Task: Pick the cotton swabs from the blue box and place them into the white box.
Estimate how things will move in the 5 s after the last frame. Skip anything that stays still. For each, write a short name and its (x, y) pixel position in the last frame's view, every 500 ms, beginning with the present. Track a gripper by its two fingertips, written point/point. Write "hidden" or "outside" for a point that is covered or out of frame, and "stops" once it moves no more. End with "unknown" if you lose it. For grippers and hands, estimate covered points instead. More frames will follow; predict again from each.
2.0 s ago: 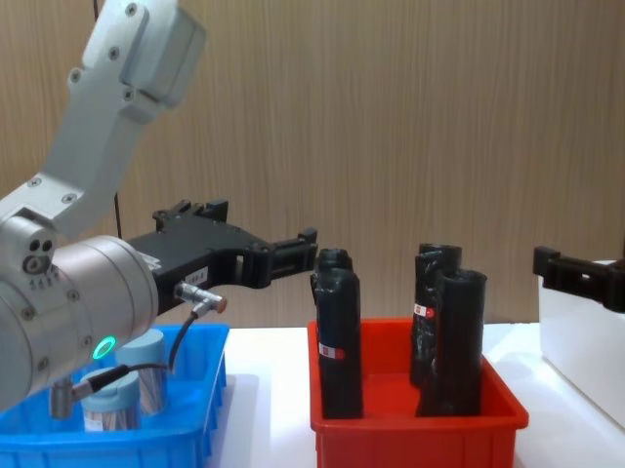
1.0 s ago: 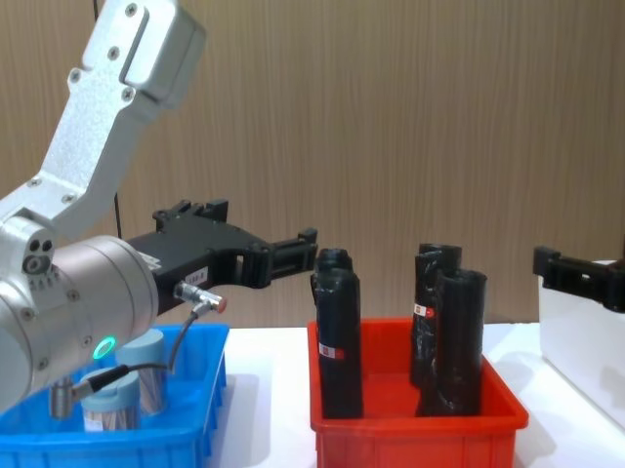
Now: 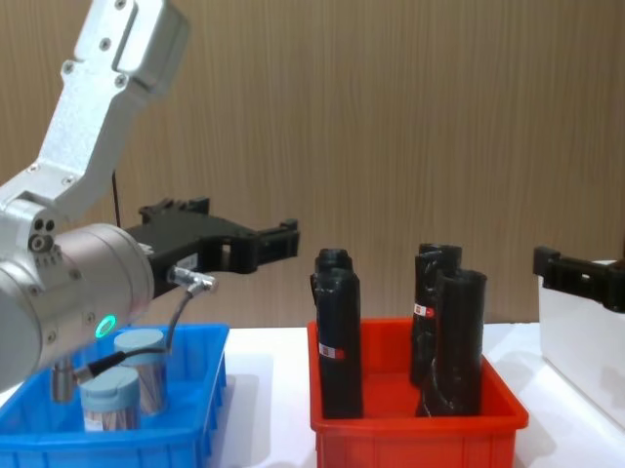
clear cotton swab jar with blue lid: (111, 407) (111, 407) (111, 407) (111, 407) (111, 407) (113, 406) (127, 377) (167, 328) (233, 271) (295, 237) (353, 216)
left gripper: (291, 238)/(202, 214) (244, 264)/(155, 251) (202, 316)/(114, 312) (174, 359)/(88, 357) (160, 383)/(76, 382) (149, 393)/(87, 389) (158, 361)/(103, 356) (195, 308)/(142, 302) (258, 250)/(211, 245) (320, 212)/(276, 208) (378, 188)/(336, 183)

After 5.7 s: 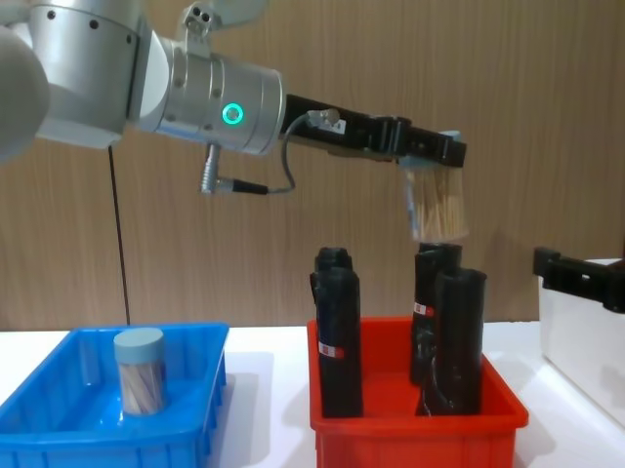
clear cotton swab jar with blue lid: (434, 188) (441, 186) (444, 185) (444, 185) (444, 185) (444, 185) (444, 185) (444, 184) (445, 181) (446, 177) (484, 180)
left gripper: (460, 155)/(419, 149) (468, 153)/(426, 148) (471, 153)/(429, 147) (472, 153)/(430, 147) (472, 153)/(430, 147) (472, 153)/(430, 147) (472, 153)/(430, 147) (472, 153)/(428, 148) (475, 152)/(422, 149) stops
right gripper: (540, 262)/(623, 244) (531, 264)/(617, 242) (502, 265)/(584, 237) (474, 254)/(549, 227) (454, 238)/(524, 216) (438, 230)/(505, 210) (426, 225)/(492, 207) (419, 217)/(481, 202) (420, 211)/(475, 199) (421, 204)/(469, 195) outside

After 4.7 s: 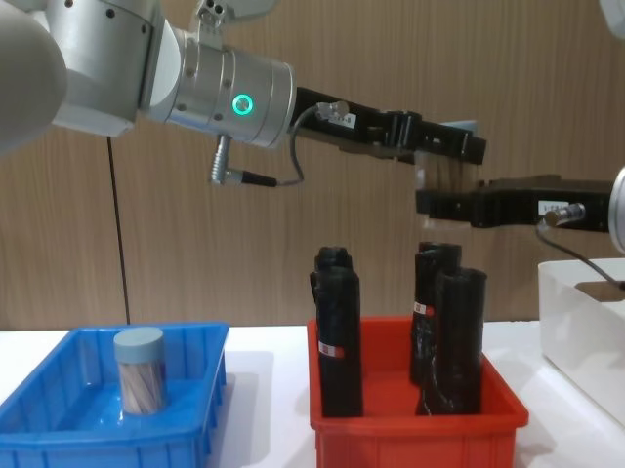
clear cotton swab jar with blue lid: (446, 175) (510, 182) (573, 189) (623, 195) hidden hidden hidden hidden hidden hidden hidden
left gripper: (479, 151)/(414, 151) (479, 151)/(414, 151) (479, 151)/(414, 151) (479, 151)/(414, 151) (479, 151)/(414, 151) (479, 151)/(414, 151) (479, 151)/(414, 151) (479, 151)/(414, 151) (474, 157)/(409, 154) (464, 167)/(400, 160) (455, 177)/(391, 166)

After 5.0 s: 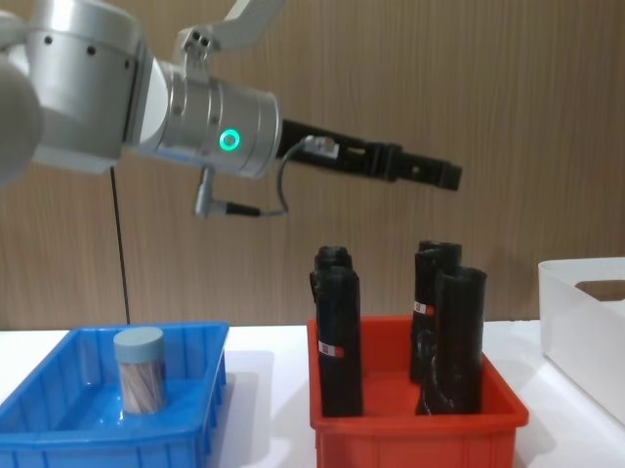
left gripper: (455, 177)/(391, 166) (414, 213)/(349, 197) (378, 235)/(306, 209) (344, 248)/(265, 216) (323, 248)/(237, 216) (310, 248)/(221, 216) stops
right gripper: outside outside (583, 272)/(623, 254) (549, 266)/(623, 247) (543, 264)/(623, 245) (540, 262)/(623, 244) (540, 262)/(623, 244) (539, 263)/(623, 244) (531, 270)/(615, 251) (512, 279)/(589, 259) (494, 289)/(561, 271)

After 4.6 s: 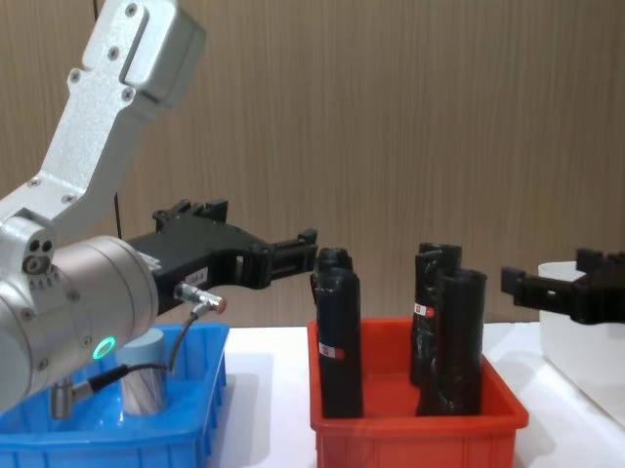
black garbage bag roll: (456, 346) (456, 346) (456, 346) (456, 346) (456, 346) (456, 346) (456, 346) (453, 345) (450, 343) (447, 342) (459, 293)
right gripper: (508, 281)/(583, 260) (491, 291)/(555, 273) (478, 295)/(538, 280) (469, 295)/(526, 283) (464, 294)/(518, 284) (458, 292)/(511, 284) (445, 287)/(494, 282) (440, 285)/(485, 281) (436, 283)/(477, 280) (432, 282)/(470, 279) (443, 231)/(482, 228)

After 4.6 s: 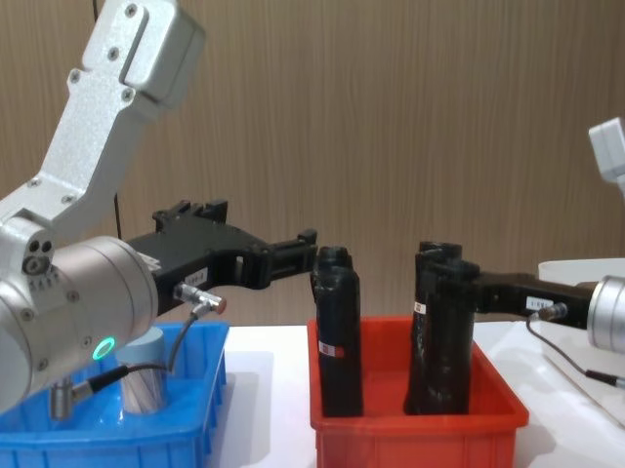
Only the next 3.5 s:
black garbage bag roll: (446, 341) (462, 282) (496, 222) (566, 176) (614, 162) hidden hidden hidden
right gripper: (432, 282)/(469, 279) (446, 218)/(485, 215) (479, 155)/(521, 151) (550, 106)/(585, 103) (601, 91)/(623, 87) outside outside outside

